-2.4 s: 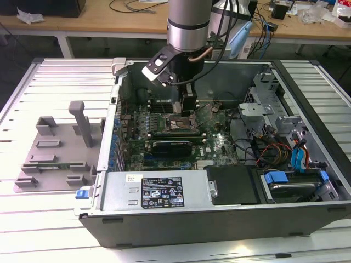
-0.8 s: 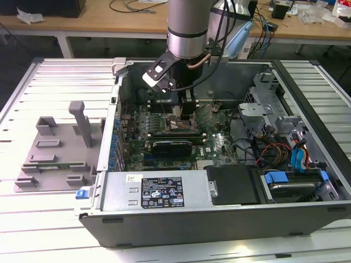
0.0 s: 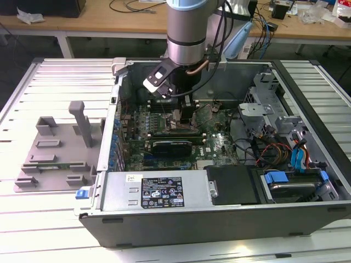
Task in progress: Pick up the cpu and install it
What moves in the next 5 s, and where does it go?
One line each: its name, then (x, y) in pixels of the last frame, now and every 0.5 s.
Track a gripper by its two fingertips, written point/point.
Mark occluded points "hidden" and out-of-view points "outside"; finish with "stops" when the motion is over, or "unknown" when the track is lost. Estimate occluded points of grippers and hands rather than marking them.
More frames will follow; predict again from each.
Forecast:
gripper: (184, 123)/(182, 111) (185, 124)/(183, 112) (184, 125)/(182, 113) (183, 126)/(181, 114) (183, 127)/(181, 116) (183, 127)/(181, 116) (183, 126)/(181, 114) (183, 126)/(181, 115) (182, 127)/(180, 116) stops

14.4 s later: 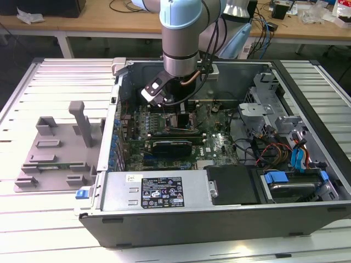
gripper: (181, 128)/(180, 117) (181, 129)/(180, 118) (182, 129)/(180, 118) (182, 129)/(181, 118) (183, 130)/(181, 117) (183, 130)/(181, 117) (183, 128)/(181, 115) (183, 127)/(181, 114) (182, 126)/(181, 117) (182, 122)/(182, 121) (182, 120)/(182, 120)

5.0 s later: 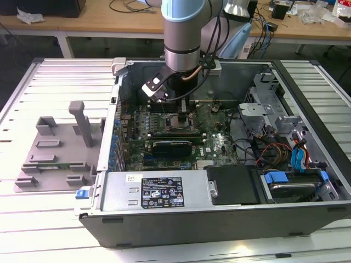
gripper: (182, 120)/(182, 120) (180, 122)/(180, 121) (180, 121)/(180, 121) (180, 117)/(180, 117) (181, 112)/(181, 112) (181, 112)/(181, 112) (181, 112)/(181, 112) (181, 111)/(181, 111) (181, 108)/(181, 108) (182, 105)/(182, 104) (182, 103)/(182, 103)

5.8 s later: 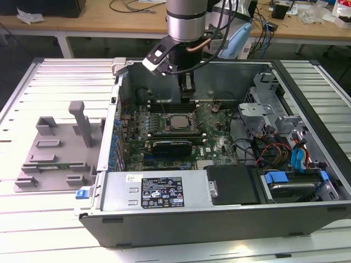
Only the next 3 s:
gripper: (185, 103)/(185, 103) (185, 103)/(185, 103) (186, 103)/(186, 103) (187, 103)/(187, 103) (189, 103)/(189, 103) (194, 103)/(194, 103) (201, 103)/(200, 102)

